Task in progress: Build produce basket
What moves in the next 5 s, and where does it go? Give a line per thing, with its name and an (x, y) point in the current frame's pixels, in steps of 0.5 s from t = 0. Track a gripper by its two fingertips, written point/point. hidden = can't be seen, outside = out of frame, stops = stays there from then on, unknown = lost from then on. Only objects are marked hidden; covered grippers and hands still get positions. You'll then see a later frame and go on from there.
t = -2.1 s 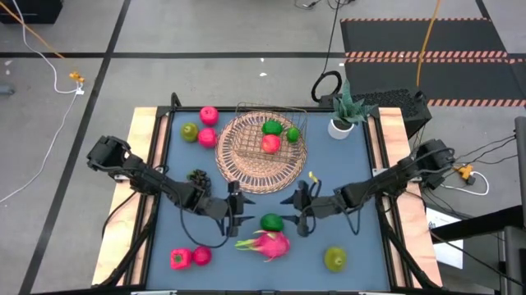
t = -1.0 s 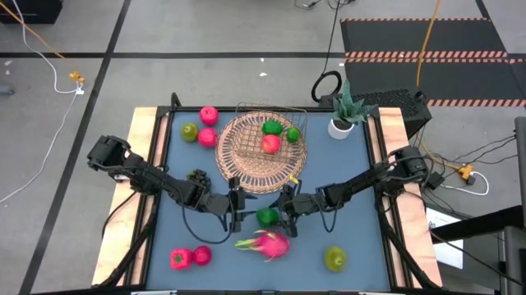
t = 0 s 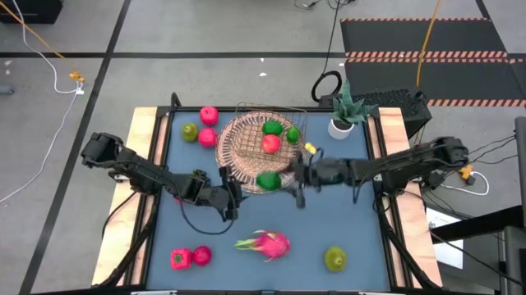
dark green avocado: (269, 181) (277, 148) (284, 132) (287, 142) (288, 147) stops
pink dragon fruit: (267, 245) (267, 245) (267, 245) (267, 245) (267, 245) (267, 245) (267, 245) (267, 245) (267, 235) (268, 223) (264, 170)
robot's left gripper: (247, 183)/(249, 195) (245, 168)/(247, 179) (242, 166)/(245, 177) (243, 165)/(246, 176) (238, 167)/(242, 177) (244, 180)/(247, 191) (257, 217)/(254, 230) (258, 207)/(257, 221) (257, 203)/(257, 216) (256, 201)/(257, 214) (253, 192)/(256, 203)
robot's right gripper: (272, 183)/(273, 171) (278, 120)/(283, 111) (283, 132)/(288, 122) (278, 127)/(283, 114) (257, 134)/(260, 119) (253, 179)/(252, 162) (279, 239)/(276, 221) (281, 249)/(275, 226) (275, 255)/(271, 235) (276, 241)/(273, 228) (268, 191)/(269, 176)

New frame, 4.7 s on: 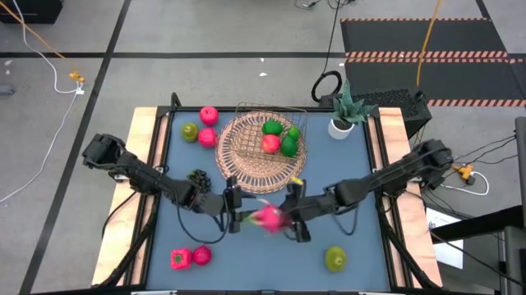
pink dragon fruit: (268, 218) (262, 138) (268, 115) (277, 122) (281, 118) (283, 118) (283, 121) (284, 123) (285, 125) stops
robot's left gripper: (256, 197)/(257, 210) (252, 191)/(255, 202) (250, 191)/(253, 203) (248, 192)/(252, 203) (248, 190)/(252, 201) (249, 189)/(252, 201) (249, 191)/(252, 202) (249, 189)/(252, 201) (249, 189)/(252, 201) (252, 194)/(254, 206) (260, 197)/(260, 211)
robot's right gripper: (277, 223)/(275, 210) (262, 149)/(265, 135) (280, 124)/(283, 114) (283, 132)/(286, 118) (283, 128)/(289, 110) (286, 128)/(293, 110) (287, 133)/(293, 116) (283, 130)/(291, 114) (283, 127)/(292, 108) (297, 216)/(296, 192) (332, 263)/(330, 239)

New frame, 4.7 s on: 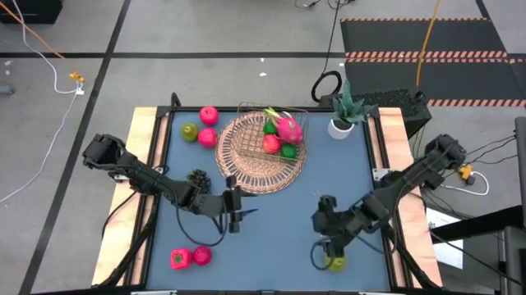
green pear: (334, 259) (334, 259) (334, 259) (334, 259) (334, 259) (334, 259) (334, 259) (334, 259) (334, 259) (311, 222) (272, 160)
robot's left gripper: (257, 196)/(258, 209) (261, 191)/(261, 204) (263, 186)/(263, 199) (264, 184)/(264, 197) (264, 184)/(264, 197) (264, 184)/(264, 197) (264, 184)/(264, 197) (264, 184)/(264, 197) (264, 184)/(264, 197) (263, 185)/(263, 198) (261, 188)/(262, 201)
robot's right gripper: (314, 243)/(312, 218) (333, 263)/(335, 240) (342, 265)/(345, 249) (341, 266)/(341, 256) (341, 266)/(341, 258) (341, 265)/(341, 264) (341, 265)/(341, 264) (341, 268)/(341, 261) (339, 265)/(340, 262) (329, 250)/(329, 250) (281, 170)/(281, 170)

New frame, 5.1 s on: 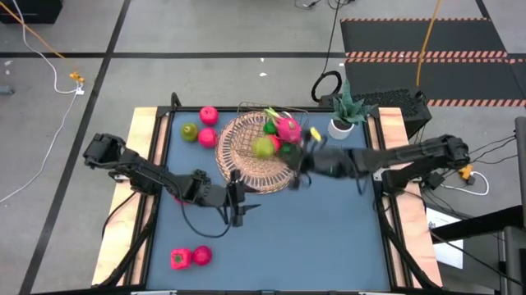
green pear: (264, 147) (258, 135) (254, 126) (254, 131) (255, 136) stops
robot's left gripper: (260, 192)/(261, 205) (245, 184)/(250, 196) (244, 183)/(249, 195) (244, 180)/(249, 192) (236, 184)/(241, 195) (215, 177)/(222, 186) (201, 171)/(210, 178) (195, 151)/(205, 157) (183, 127)/(201, 136) (182, 126)/(194, 131) (180, 127)/(187, 129)
robot's right gripper: (275, 152)/(275, 152) (262, 123)/(262, 123) (259, 123)/(259, 122) (256, 125)/(259, 118) (256, 128)/(258, 120) (261, 186)/(261, 178) (266, 211)/(263, 203) (255, 179)/(256, 164) (255, 182)/(256, 164) (258, 187)/(258, 170) (258, 187)/(258, 169)

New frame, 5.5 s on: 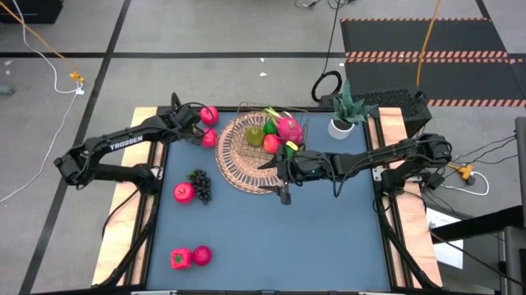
green pear: (190, 132) (187, 127) (216, 122) (238, 123) (247, 135) (248, 144) stops
robot's left gripper: (185, 127)/(186, 128) (187, 124)/(187, 124) (210, 125)/(210, 125) (235, 125)/(235, 125) (248, 125)/(248, 125) (247, 129)/(251, 135) (237, 132)/(244, 143) (210, 167)/(216, 176) (214, 196)/(216, 205) (211, 201)/(213, 209) (211, 192)/(213, 199)
robot's right gripper: (258, 187)/(258, 169) (262, 189)/(261, 173) (269, 186)/(269, 169) (288, 182)/(287, 165) (295, 179)/(296, 163) (296, 180)/(296, 164) (297, 191)/(297, 176) (292, 218)/(288, 202) (246, 220)/(244, 203) (226, 225)/(223, 209) (210, 212)/(209, 196)

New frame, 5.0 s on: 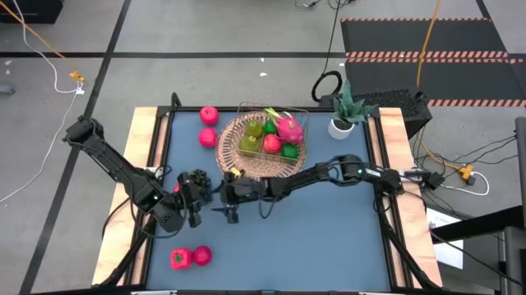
bunch of dark grapes: (200, 185) (200, 185) (200, 185) (231, 199) (279, 216) (293, 225) (293, 225) (286, 191) (278, 157) (270, 122) (269, 122)
robot's left gripper: (211, 192)/(213, 199) (192, 172)/(197, 177) (192, 172)/(197, 178) (194, 178)/(198, 183) (195, 179)/(200, 184) (196, 178)/(200, 183) (197, 179)/(201, 184) (197, 179)/(201, 184) (199, 176)/(203, 181) (206, 171)/(210, 176) (205, 173)/(209, 178)
robot's right gripper: (210, 212)/(209, 196) (202, 203)/(203, 188) (205, 197)/(205, 193) (232, 211)/(232, 211) (280, 218)/(279, 211) (282, 221)/(284, 207) (288, 224)/(290, 212) (285, 226)/(286, 217) (274, 181)/(274, 180) (266, 115)/(267, 114) (262, 119)/(265, 116)

